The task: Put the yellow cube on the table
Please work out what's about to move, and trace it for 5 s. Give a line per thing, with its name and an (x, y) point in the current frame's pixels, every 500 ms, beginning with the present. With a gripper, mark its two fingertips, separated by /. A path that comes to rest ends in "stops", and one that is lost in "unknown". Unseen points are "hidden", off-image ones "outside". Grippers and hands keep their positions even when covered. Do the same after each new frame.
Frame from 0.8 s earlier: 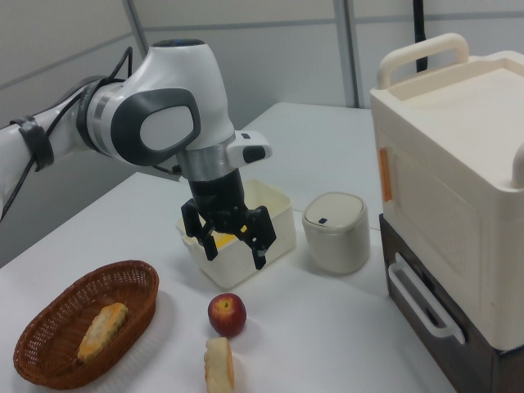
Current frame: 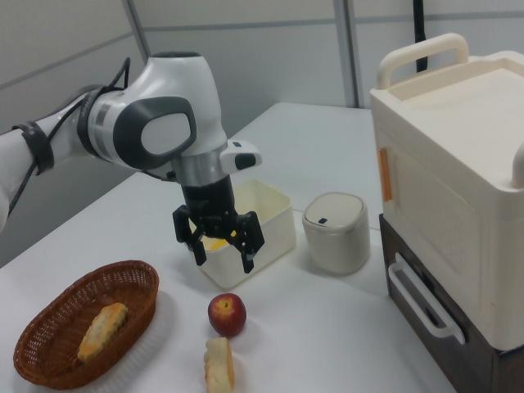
yellow cube: hidden hidden hidden hidden hidden hidden hidden hidden (305, 391) (304, 377) (304, 359)
gripper: (249, 270)/(205, 264) (248, 290)/(205, 283) (245, 312)/(203, 305) (269, 327)/(224, 319) (296, 341)/(247, 324) outside/(264, 380) outside outside outside (300, 346)/(273, 335) (314, 325)/(274, 306)

